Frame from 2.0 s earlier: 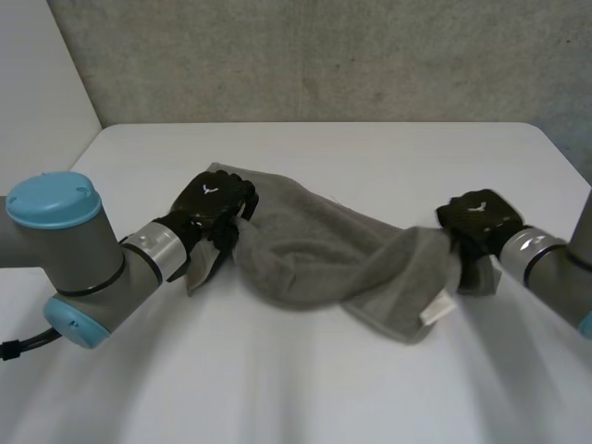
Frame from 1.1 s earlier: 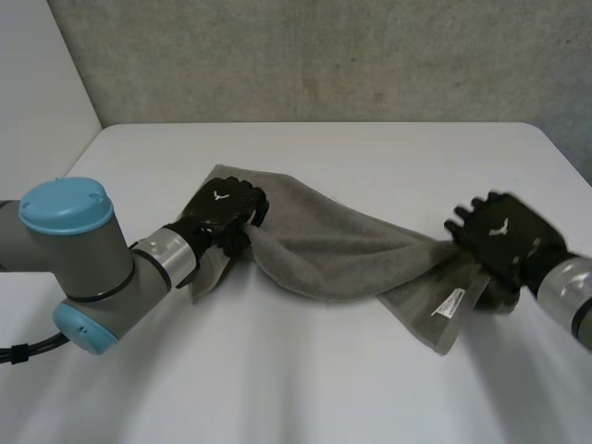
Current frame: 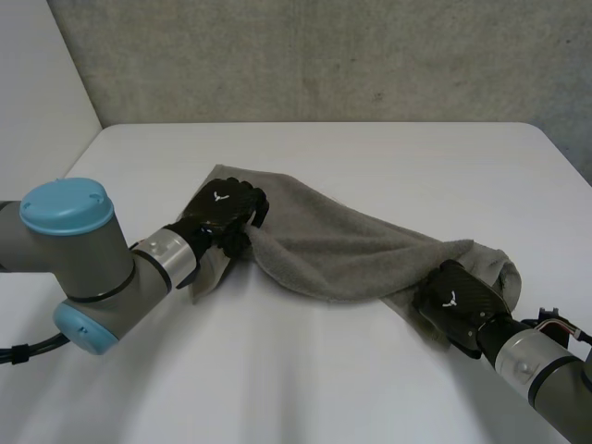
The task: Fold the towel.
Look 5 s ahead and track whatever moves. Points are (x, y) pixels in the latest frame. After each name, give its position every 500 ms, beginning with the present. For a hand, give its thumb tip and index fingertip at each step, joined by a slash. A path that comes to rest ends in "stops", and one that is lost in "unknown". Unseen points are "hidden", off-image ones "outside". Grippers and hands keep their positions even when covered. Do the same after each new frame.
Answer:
gray towel: (347, 253) (347, 251) (368, 240) (374, 237) (390, 230) (387, 219) (329, 195) (323, 133) (307, 153) (303, 202) (314, 209)
left hand: (245, 249)/(256, 227) (245, 249)/(256, 227) (244, 251)/(257, 228) (219, 249)/(228, 222) (209, 244)/(215, 224) (185, 232)/(195, 204) (140, 132)/(149, 103) (145, 50)/(153, 23) (192, 154)/(204, 130) (159, 218)/(170, 197) (115, 200)/(126, 175)
right hand: (433, 324)/(417, 300) (431, 310)/(417, 283) (531, 232)/(514, 192) (535, 231)/(521, 189) (572, 213)/(563, 166) (584, 179)/(580, 142) (505, 149)/(486, 118) (475, 43)/(458, 19) (430, 155)/(405, 118) (480, 214)/(456, 180) (554, 193)/(532, 161)

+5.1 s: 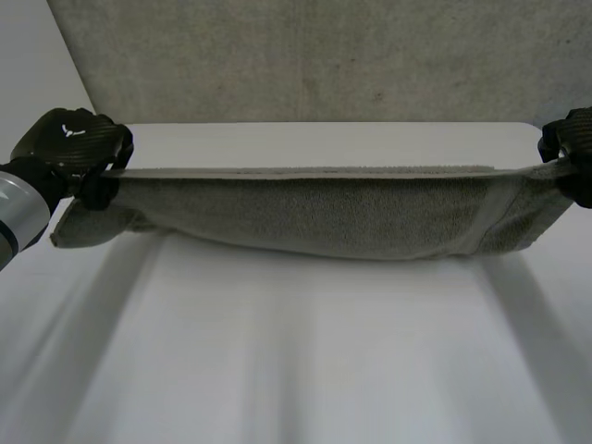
gray towel: (316, 210) (326, 237) (332, 242) (327, 241) (324, 241) (324, 241) (342, 243) (362, 246) (373, 248) (347, 249) (334, 253)
left hand: (106, 196)/(117, 170) (168, 196)/(185, 170) (195, 204)/(217, 167) (202, 193)/(231, 133) (202, 208)/(234, 130) (198, 244)/(233, 153) (187, 254)/(214, 159) (182, 256)/(206, 162) (182, 238)/(201, 139) (200, 212)/(216, 110) (243, 218)/(264, 118)
right hand: (569, 189)/(548, 157) (524, 220)/(511, 190) (504, 231)/(493, 184) (517, 207)/(503, 133) (513, 230)/(495, 159) (492, 288)/(471, 240) (526, 283)/(504, 244) (544, 274)/(525, 233) (494, 222)/(474, 186) (370, 205)/(341, 164) (406, 272)/(371, 226)

